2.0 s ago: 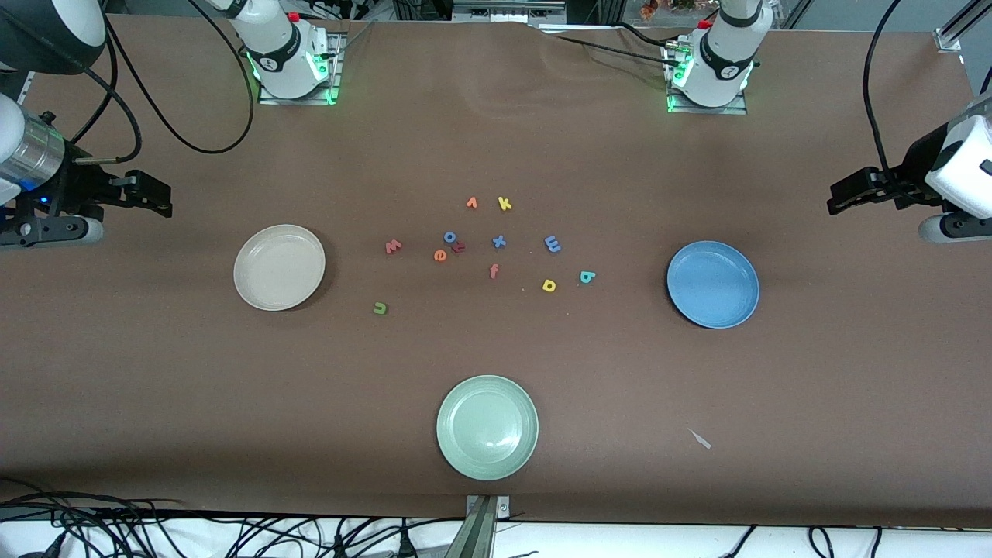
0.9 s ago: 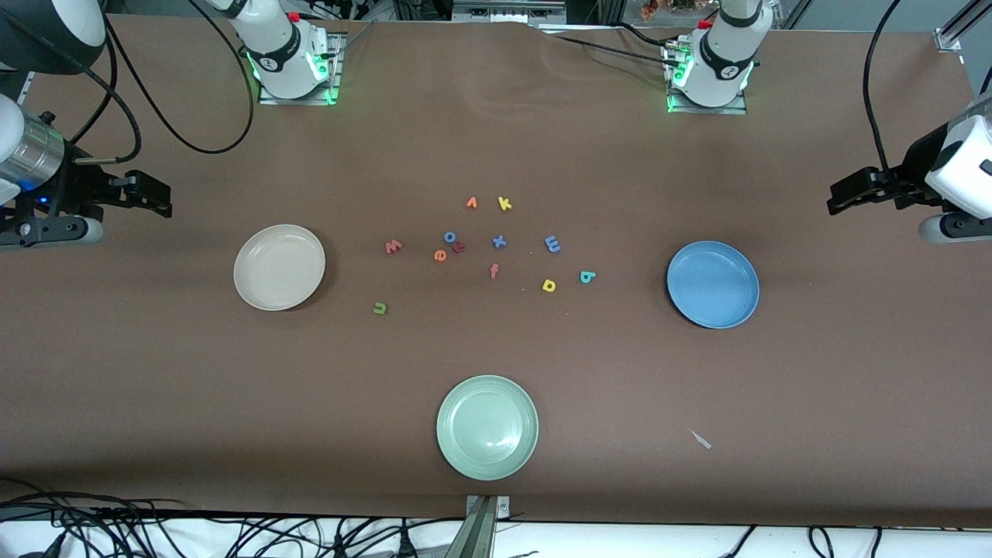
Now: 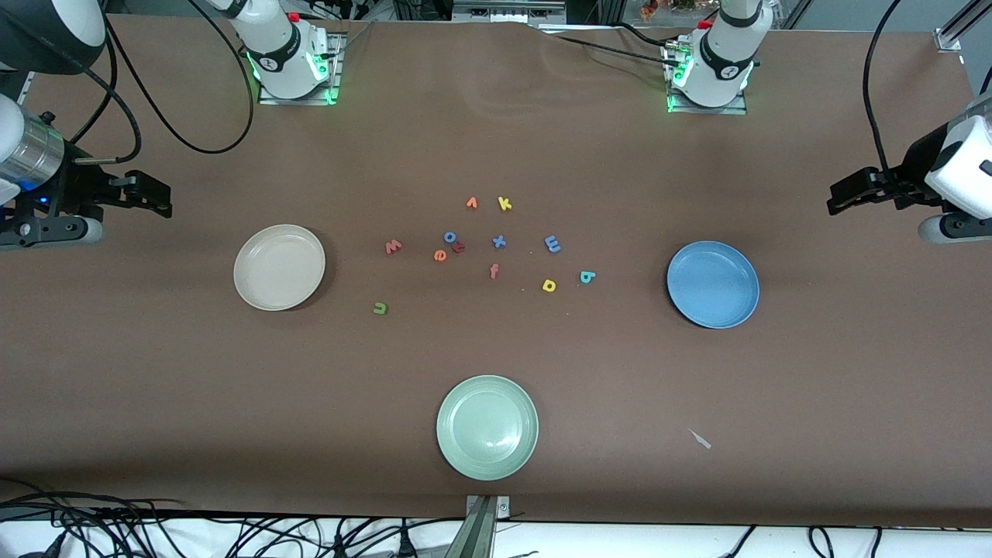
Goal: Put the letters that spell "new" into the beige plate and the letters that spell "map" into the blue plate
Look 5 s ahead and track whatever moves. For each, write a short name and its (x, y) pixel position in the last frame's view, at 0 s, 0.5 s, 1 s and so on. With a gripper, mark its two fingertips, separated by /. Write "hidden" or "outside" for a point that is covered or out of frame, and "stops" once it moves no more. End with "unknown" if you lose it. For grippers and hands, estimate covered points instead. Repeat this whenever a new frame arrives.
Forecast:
robot's left gripper: (832, 208)/(893, 203) (831, 209)/(893, 204) (831, 209)/(893, 204) (831, 209)/(893, 204) (830, 209)/(892, 205) (828, 211)/(889, 206) (818, 215)/(879, 210) (766, 234)/(824, 226) (681, 252)/(732, 238) (604, 255)/(648, 241) (555, 240)/(594, 226)
robot's right gripper: (105, 216)/(167, 211) (105, 216)/(167, 211) (105, 216)/(168, 211) (104, 215)/(167, 211) (124, 209)/(185, 201) (170, 216)/(225, 204) (275, 240)/(326, 235) (355, 223)/(398, 225) (370, 214)/(409, 217) (373, 235)/(410, 237) (370, 242)/(407, 243)

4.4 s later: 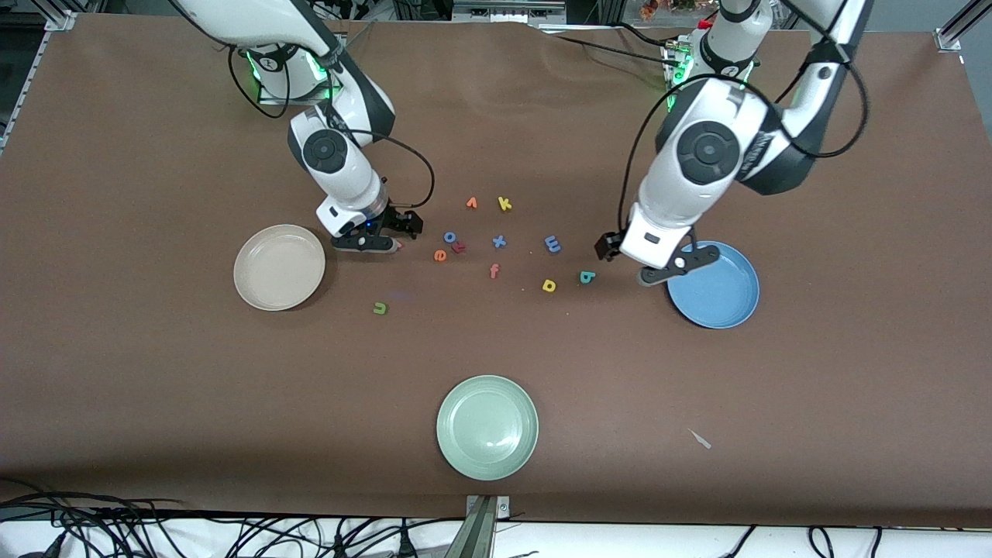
red letter w: (392, 246) hidden hidden hidden hidden hidden hidden hidden (288, 262) stops
robot's left gripper: (610, 255)/(655, 241) (558, 242)/(597, 228) (543, 254)/(579, 239) (537, 255)/(568, 242) (541, 254)/(562, 246) (547, 253)/(557, 249) (554, 253)/(564, 250) (598, 270)/(609, 267) (675, 278)/(688, 279) (718, 268)/(731, 271) (695, 272)/(733, 281)
robot's right gripper: (375, 233)/(412, 235) (370, 241)/(407, 243) (374, 244)/(405, 246) (382, 247)/(398, 248) (377, 251)/(392, 251) (311, 258)/(329, 256) (273, 257)/(298, 253) (308, 259)/(336, 256) (369, 288)/(396, 287) (364, 301)/(391, 301) (371, 307)/(392, 306)

